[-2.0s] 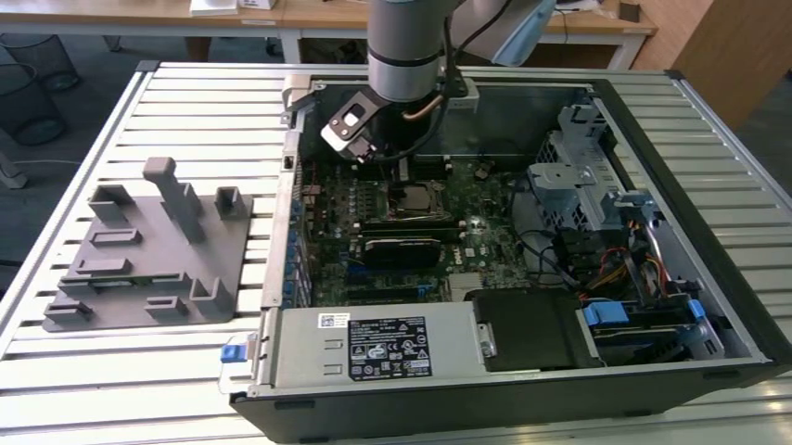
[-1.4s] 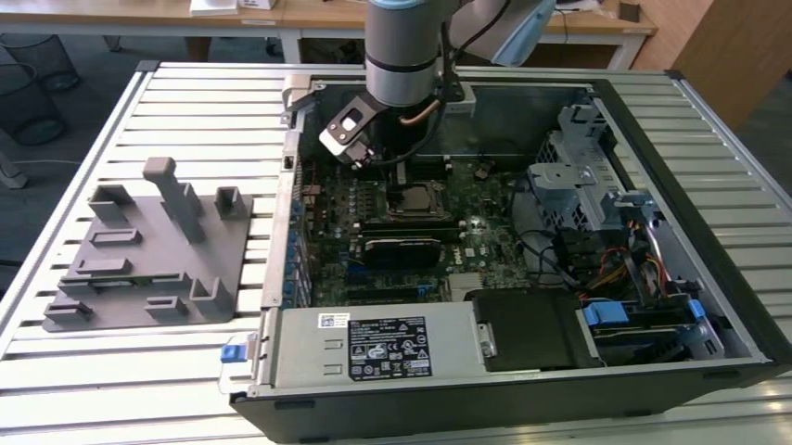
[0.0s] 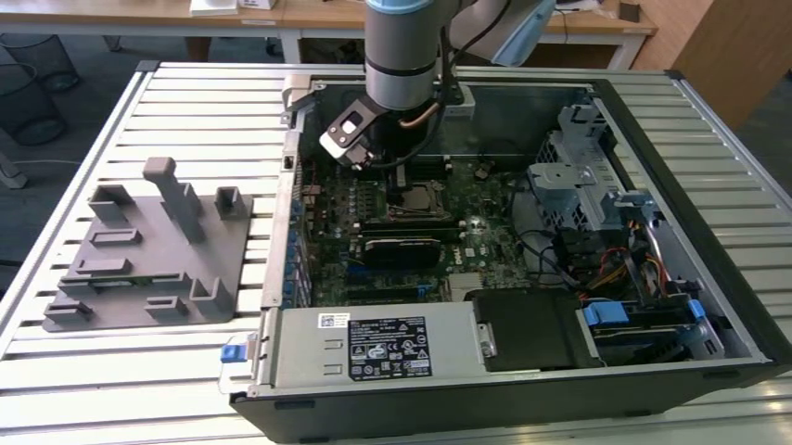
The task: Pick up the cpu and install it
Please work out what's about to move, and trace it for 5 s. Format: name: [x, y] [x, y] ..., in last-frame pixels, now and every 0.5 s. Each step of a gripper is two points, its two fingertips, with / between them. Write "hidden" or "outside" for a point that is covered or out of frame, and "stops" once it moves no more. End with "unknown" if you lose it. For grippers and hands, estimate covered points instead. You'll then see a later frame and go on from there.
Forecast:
gripper: [393, 207]/[392, 207] [393, 206]/[393, 205] [393, 202]/[393, 202] [395, 200]/[395, 200] [401, 200]/[401, 199] [405, 200]/[405, 199] stops

